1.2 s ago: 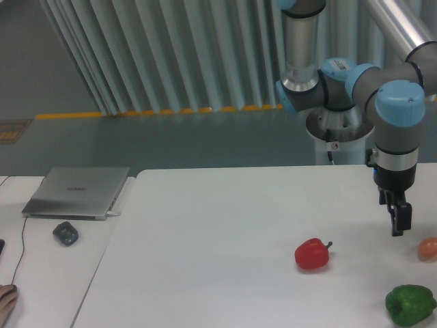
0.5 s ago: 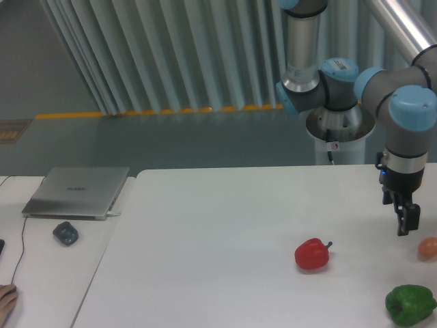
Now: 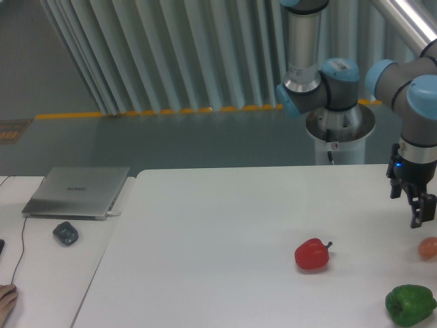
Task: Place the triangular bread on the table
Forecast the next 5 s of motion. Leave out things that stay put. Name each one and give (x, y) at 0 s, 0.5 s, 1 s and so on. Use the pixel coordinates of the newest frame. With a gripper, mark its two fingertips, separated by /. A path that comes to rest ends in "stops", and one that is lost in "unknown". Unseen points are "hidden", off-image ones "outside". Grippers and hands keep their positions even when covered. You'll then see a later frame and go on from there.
gripper: (417, 226)/(397, 199) outside outside outside outside outside outside outside outside (409, 213)/(409, 213) (376, 216)/(371, 211)

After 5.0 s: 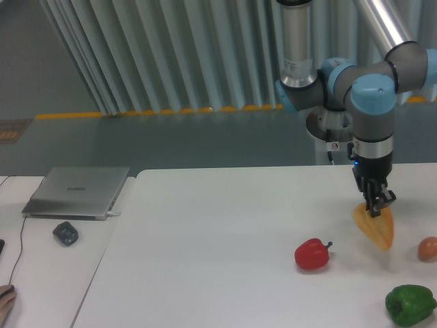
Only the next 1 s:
triangular bread: (376, 225) (363, 236) (352, 245)
gripper: (376, 216)/(371, 211) (378, 222)/(359, 200) (410, 224)/(387, 200)

